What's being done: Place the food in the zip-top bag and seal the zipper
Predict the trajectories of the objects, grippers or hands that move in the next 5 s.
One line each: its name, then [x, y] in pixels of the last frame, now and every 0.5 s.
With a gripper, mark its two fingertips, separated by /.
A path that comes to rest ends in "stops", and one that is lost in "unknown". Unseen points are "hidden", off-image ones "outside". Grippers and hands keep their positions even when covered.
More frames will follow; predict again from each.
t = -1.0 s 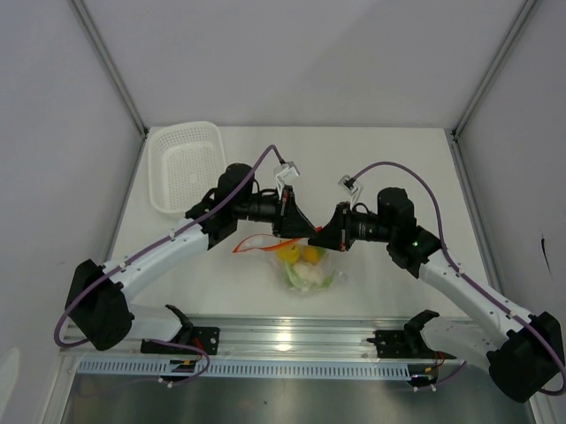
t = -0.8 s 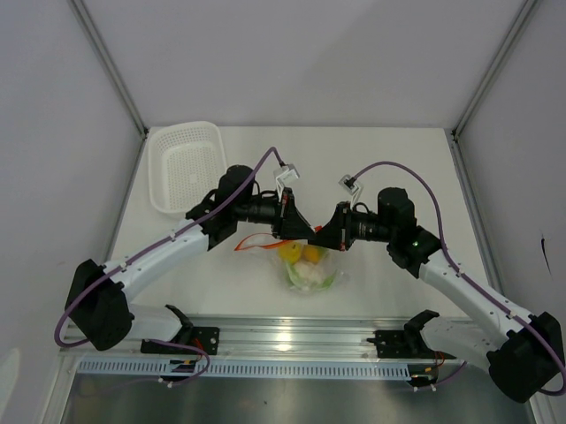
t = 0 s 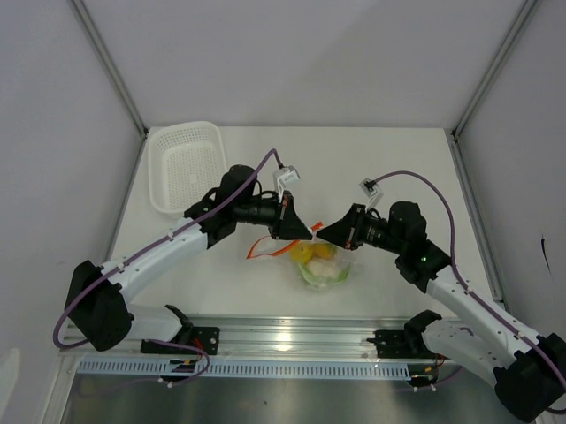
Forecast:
clear zip-top bag of food with orange zipper: [311, 258] [300, 258] [283, 260] [292, 263] [294, 263] [291, 258] [300, 251] [310, 246] [318, 235] [342, 217] [359, 206]
robot's left gripper: [311, 236]/[311, 236] [308, 242]/[308, 242] [308, 239]/[308, 239] [308, 242]/[308, 242] [307, 243]/[307, 243] [305, 235]/[305, 235] [297, 238]/[297, 238] [280, 244]/[280, 244] [253, 233]/[274, 245] [241, 203]/[268, 216] [257, 215]/[280, 229]
robot's right gripper: [318, 232]/[318, 232] [318, 234]/[321, 233] [318, 238]/[321, 235] [311, 240]/[312, 237] [308, 238]/[308, 238] [317, 222]/[317, 222] [342, 211]/[342, 211] [355, 210]/[355, 210] [360, 210]/[360, 210] [386, 197]/[386, 197] [416, 196]/[423, 201]

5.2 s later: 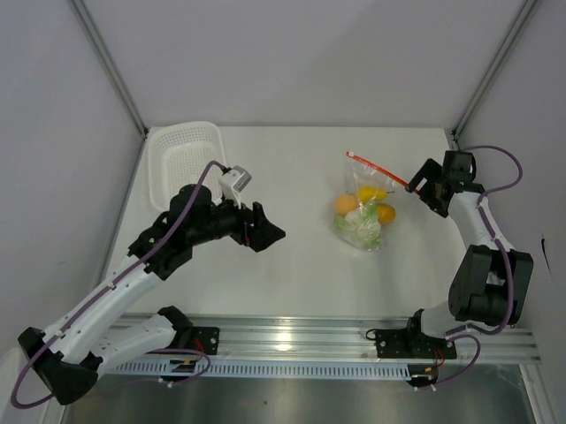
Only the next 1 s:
robot's left gripper: [263, 218]/[284, 232] [271, 232]/[290, 243] unknown
robot's right gripper: [409, 190]/[430, 206] [393, 193]/[422, 208] unknown

